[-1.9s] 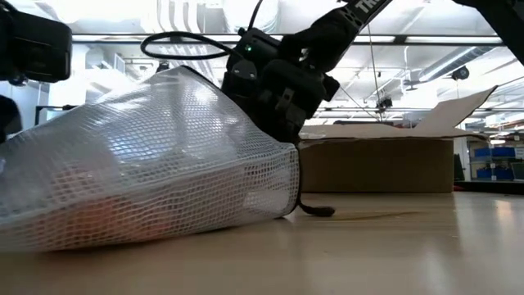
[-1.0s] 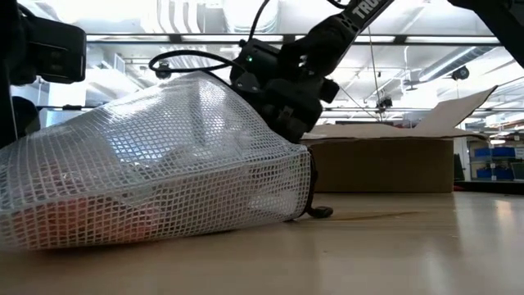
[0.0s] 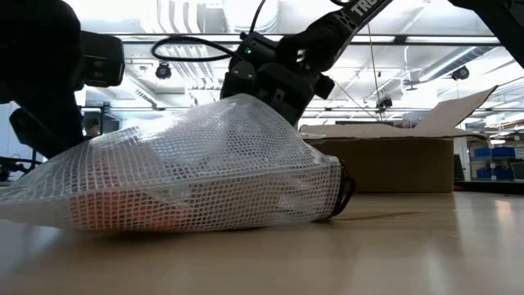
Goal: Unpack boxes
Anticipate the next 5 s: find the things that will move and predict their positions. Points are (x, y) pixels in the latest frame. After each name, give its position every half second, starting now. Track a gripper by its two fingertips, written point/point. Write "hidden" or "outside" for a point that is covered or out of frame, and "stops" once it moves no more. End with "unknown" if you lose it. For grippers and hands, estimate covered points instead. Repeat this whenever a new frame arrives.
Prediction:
translucent mesh zipper pouch: (182, 172) (179, 173) (176, 173) (174, 174) stops
robot's left gripper: (82, 179)/(81, 152) (79, 180)/(78, 154) (79, 181)/(78, 154) (80, 180)/(78, 154) (81, 180)/(80, 153) (80, 178)/(78, 154) (67, 159)/(60, 132) (102, 118)/(90, 76) (172, 93)/(159, 45) (174, 93)/(136, 44) (200, 105)/(171, 42)
robot's right gripper: (231, 176)/(231, 176) (265, 187)/(265, 187) (307, 198)/(307, 198) (258, 168)/(258, 168) (237, 151)/(237, 151) (248, 153)/(248, 153) (256, 153)/(256, 153) (297, 136)/(297, 136) (361, 120)/(361, 120) (379, 147)/(368, 154) (369, 128)/(341, 153)

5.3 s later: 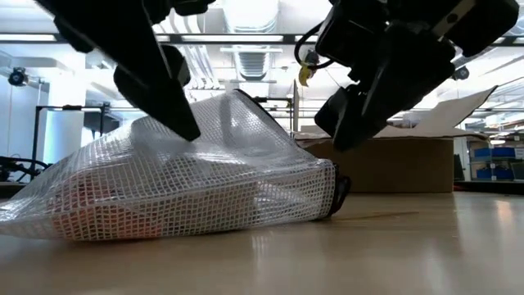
translucent mesh zipper pouch: (172, 175) (158, 176) (144, 176) (141, 176) (141, 175) (141, 174) (142, 174) (144, 172) (135, 167) (127, 174) (128, 171)
robot's left gripper: (193, 134)/(163, 82) (150, 168)/(114, 150) (146, 158)/(110, 137) (148, 153)/(116, 126) (154, 148)/(127, 116) (167, 139)/(146, 97) (179, 121)/(163, 67) (193, 109)/(178, 42) (191, 150)/(185, 99) (180, 175)/(182, 165) (173, 169)/(173, 169)
robot's right gripper: (364, 125)/(341, 145) (364, 126)/(341, 145) (318, 128)/(302, 144) (308, 150)/(292, 166) (315, 177)/(297, 191) (293, 169)/(280, 183) (292, 215)/(286, 220) (276, 182)/(275, 182) (235, 150)/(235, 150) (241, 149)/(241, 149) (245, 153)/(245, 153)

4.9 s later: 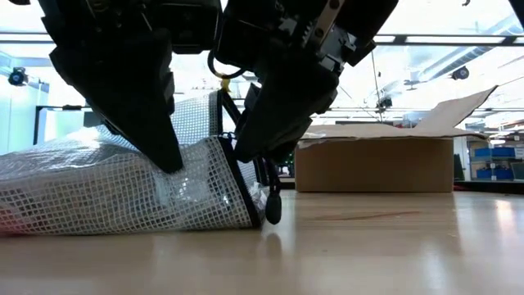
robot's left gripper: (174, 172)/(174, 172) (191, 100)/(191, 100) (195, 85)/(195, 85) (233, 128)/(242, 95) (214, 189)/(226, 170) (223, 198)/(234, 192) (231, 180)/(231, 180) (226, 58)/(226, 58) (214, 88)/(214, 86) (223, 151)/(250, 125) (254, 143)/(257, 140)
robot's right gripper: (243, 149)/(243, 149) (261, 164)/(261, 164) (275, 178)/(275, 178) (268, 174)/(268, 174) (263, 171)/(263, 171) (263, 167)/(263, 167) (262, 157)/(262, 157) (267, 165)/(267, 165) (256, 163)/(256, 163) (261, 162)/(261, 162) (265, 163)/(265, 163)

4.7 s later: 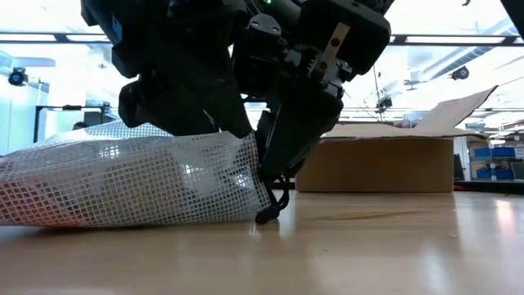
translucent mesh zipper pouch: (131, 173) (133, 172) (133, 170) (133, 168) (133, 166) (133, 169) (125, 172) (121, 177) (125, 170) (130, 155) (124, 120)
robot's left gripper: (229, 160)/(254, 140) (263, 136)/(264, 135) (247, 158)/(269, 141) (246, 165)/(251, 162) (238, 120)/(238, 120) (208, 101)/(208, 101) (200, 155)/(211, 139) (193, 194)/(231, 177) (220, 199)/(225, 198) (208, 135)/(208, 135) (183, 61)/(183, 61)
robot's right gripper: (266, 166)/(266, 166) (267, 162)/(267, 162) (263, 165)/(263, 165) (264, 166)/(264, 166) (251, 158)/(251, 158) (245, 161)/(245, 161) (230, 136)/(230, 136) (232, 132)/(232, 132) (238, 130)/(238, 130) (237, 128)/(237, 128) (237, 138)/(237, 138)

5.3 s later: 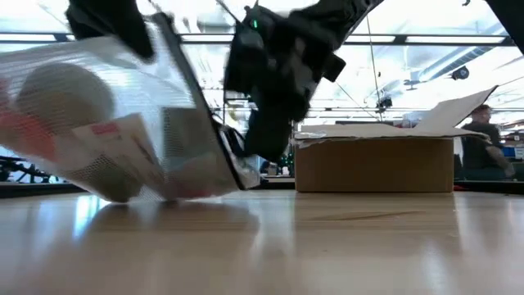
translucent mesh zipper pouch: (113, 116) (91, 112) (81, 109) (77, 105) (74, 102) (69, 110) (54, 151) (57, 177) stops
small white box: (189, 138) (161, 130) (150, 124) (147, 121) (144, 117) (144, 117) hidden hidden hidden hidden hidden
robot's left gripper: (148, 53)/(148, 53) (120, 44)/(120, 44) (85, 31)/(85, 31) (98, 11)/(98, 11) (99, 2)/(99, 2) outside outside outside (83, 60)/(83, 60) outside outside
robot's right gripper: (251, 158)/(251, 158) (264, 170)/(264, 170) (259, 164)/(259, 164) (200, 148)/(200, 148) (213, 152)/(213, 152) (196, 139)/(196, 139) (138, 136)/(138, 136) (152, 128)/(152, 128) (180, 151)/(180, 151) (182, 157)/(182, 157) (178, 178)/(178, 178)

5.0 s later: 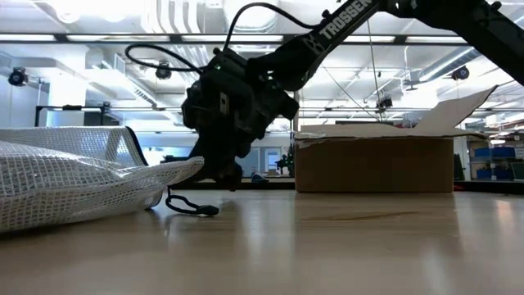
translucent mesh zipper pouch: (57, 177) (57, 177) (56, 176) (54, 176) (56, 178) (58, 179) (68, 177) (80, 172) (87, 170) (90, 177) (98, 181)
small white box: hidden hidden hidden (172, 195) (184, 196) (189, 196) (205, 196) (229, 196) (240, 196) stops
robot's left gripper: outside outside outside outside outside outside (11, 200)/(11, 200) (85, 193)/(85, 193) stops
robot's right gripper: (178, 179)/(178, 179) (172, 170)/(172, 170) (168, 167)/(168, 167) (158, 164)/(158, 164) (134, 157)/(134, 157) (175, 174)/(175, 174) (167, 187)/(167, 187) (152, 174)/(152, 174) (171, 154)/(171, 154) (212, 176)/(212, 176) (222, 130)/(222, 130)

